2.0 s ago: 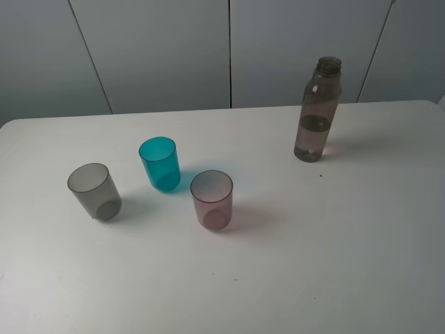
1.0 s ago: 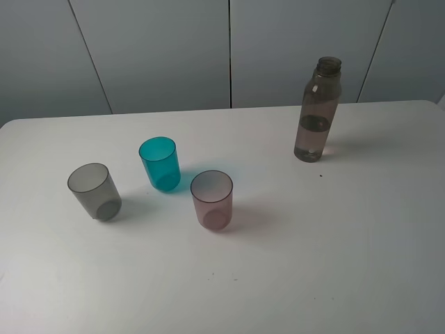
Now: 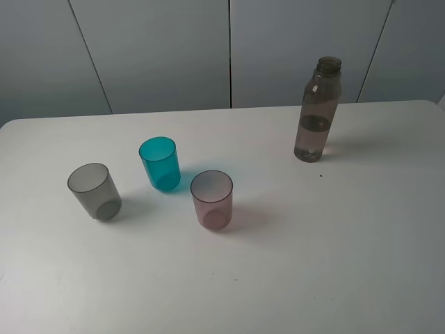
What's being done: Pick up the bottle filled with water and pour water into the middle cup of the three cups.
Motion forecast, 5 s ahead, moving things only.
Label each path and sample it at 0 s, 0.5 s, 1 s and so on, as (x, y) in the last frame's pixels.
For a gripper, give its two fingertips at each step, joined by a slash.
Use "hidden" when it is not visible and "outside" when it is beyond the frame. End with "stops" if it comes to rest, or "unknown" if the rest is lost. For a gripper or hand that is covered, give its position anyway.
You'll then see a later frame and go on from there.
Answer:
black robot gripper: outside outside outside outside (398, 92)/(430, 83) (342, 125)/(380, 114) (314, 157)/(358, 141) (300, 153)/(345, 141) (294, 139)/(338, 131) (292, 130)/(334, 124) (289, 126)/(331, 120)

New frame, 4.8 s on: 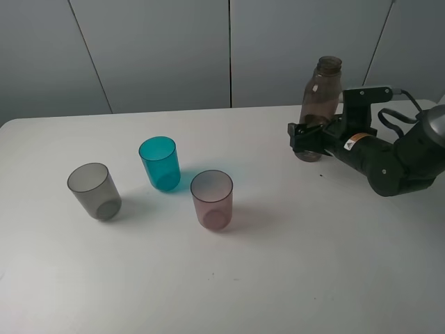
brown translucent water bottle: (318, 111) (318, 111) (318, 111) (318, 111) (308, 104) (285, 88) (249, 70) (209, 72) (197, 87) (200, 94) (203, 94)
black robot gripper: (289, 128)/(331, 122) (288, 121)/(330, 117) (288, 116)/(329, 113) (291, 115)/(328, 113) (285, 111)/(318, 105) (263, 100)/(297, 88) (229, 88)/(261, 71) (198, 92)/(222, 69) (193, 107)/(207, 74) (204, 113)/(205, 75) (210, 113)/(202, 75)

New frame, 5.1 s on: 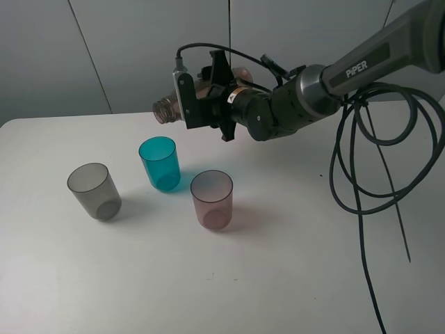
brown translucent water bottle: (204, 94) (204, 94) (205, 90) (205, 88) (204, 83) (200, 83) (199, 82) (197, 81) (191, 83) (195, 76) (229, 68)
black robot gripper: (211, 113)/(202, 74) (213, 112)/(200, 74) (214, 109)/(197, 71) (216, 105)/(195, 69) (216, 101)/(192, 66) (213, 100)/(186, 65) (212, 97)/(183, 64) (211, 97)/(180, 64) (205, 99)/(175, 66) (204, 97)/(192, 59) (223, 90)/(240, 59)

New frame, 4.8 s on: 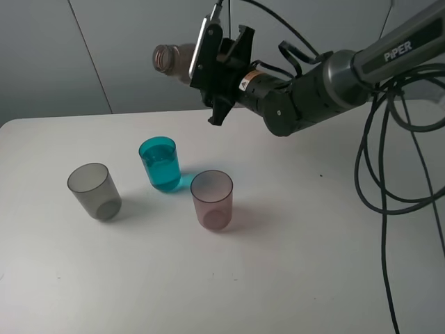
brown translucent water bottle: (201, 68) (270, 69) (279, 84) (276, 99) (276, 106) stops
black robot gripper: (204, 93)/(212, 52) (251, 86)/(282, 68) (256, 97)/(292, 87) (253, 109)/(288, 102) (250, 120)/(290, 109) (266, 126)/(311, 107) (310, 113)/(354, 90) (398, 39)/(441, 24) outside outside outside

